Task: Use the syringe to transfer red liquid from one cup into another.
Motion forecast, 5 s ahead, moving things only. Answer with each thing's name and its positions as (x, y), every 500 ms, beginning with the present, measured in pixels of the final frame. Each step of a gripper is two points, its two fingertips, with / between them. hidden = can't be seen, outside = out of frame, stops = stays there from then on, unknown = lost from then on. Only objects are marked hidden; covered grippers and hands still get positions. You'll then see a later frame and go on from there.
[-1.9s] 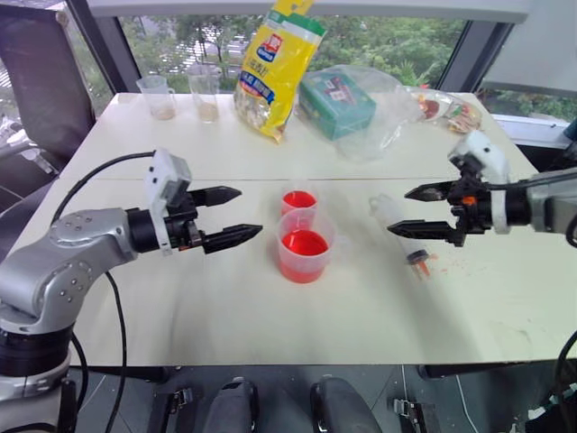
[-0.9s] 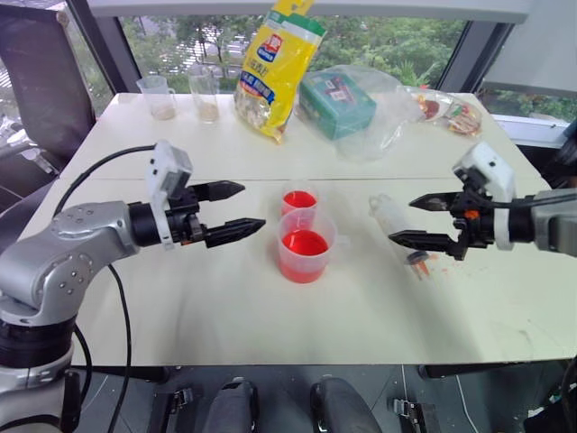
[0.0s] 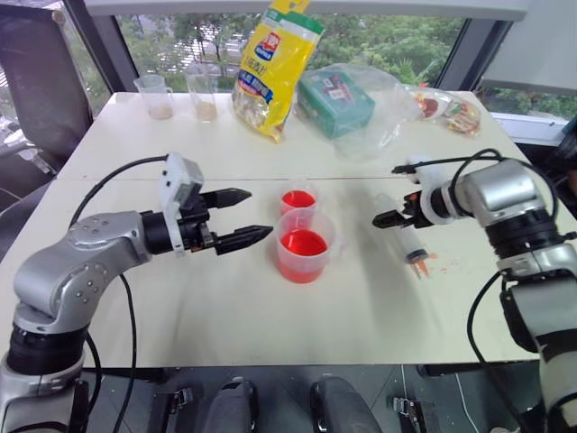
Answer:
clear plastic syringe: (399, 232) (400, 230) (368, 144) (311, 162) (306, 207) (303, 218) (302, 218) (301, 216) (302, 216) (302, 213) (303, 210)
left gripper: (273, 227)/(252, 194) (271, 228)/(249, 195) (271, 203)/(249, 169) (279, 187)/(261, 151) (288, 203)/(274, 164) (305, 213)/(290, 173) (292, 207)/(279, 169) (303, 211)/(288, 173) (311, 195)/(300, 176) (311, 180)/(305, 174) (310, 172)/(305, 166)
right gripper: (372, 222)/(402, 209) (376, 226)/(398, 214) (344, 137)/(368, 122) (289, 163)/(318, 152) (286, 204)/(312, 188) (285, 216)/(308, 198) stops

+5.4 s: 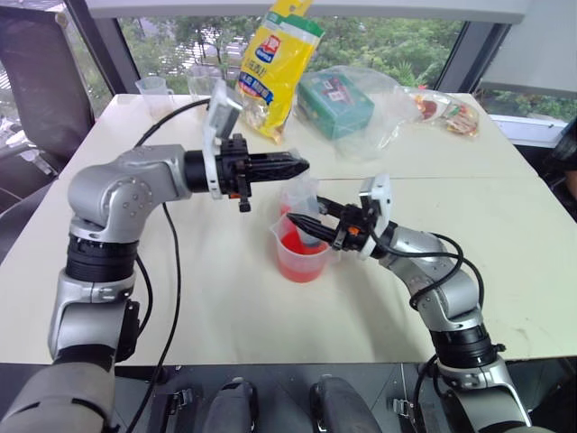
clear plastic syringe: (303, 207) (304, 164) (305, 110) (300, 110) (295, 128) (294, 140) (296, 143) (296, 143) (296, 142) (295, 131) (304, 111)
left gripper: (309, 165)/(304, 160) (290, 164)/(279, 151) (265, 164)/(248, 140) (270, 146)/(247, 118) (299, 122)/(273, 95) (312, 95)/(295, 80) (309, 88)/(300, 83) (309, 92)/(300, 88) (309, 97)/(300, 92) (302, 119)/(287, 104) (275, 154)/(254, 128)
right gripper: (287, 214)/(310, 196) (285, 168)/(312, 153) (284, 110)/(314, 100) (280, 115)/(309, 106) (277, 133)/(303, 122) (277, 143)/(301, 132) (279, 145)/(303, 134) (278, 144)/(303, 131) (278, 140)/(303, 128) (276, 127)/(302, 115) (284, 105)/(313, 94)

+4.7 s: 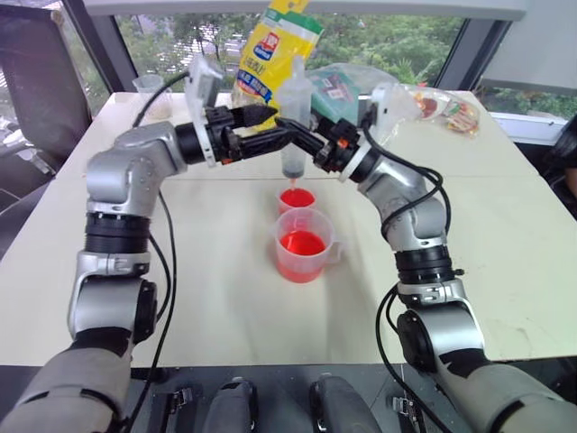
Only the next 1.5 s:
clear plastic syringe: (294, 123) (326, 124) (400, 198) (400, 226)
left gripper: (298, 133)/(278, 110) (267, 170)/(246, 143) (267, 207)/(246, 178) (270, 210)/(247, 181)
right gripper: (275, 119)/(302, 107) (306, 117)/(332, 107) (378, 190)/(398, 181) (374, 217)/(401, 207)

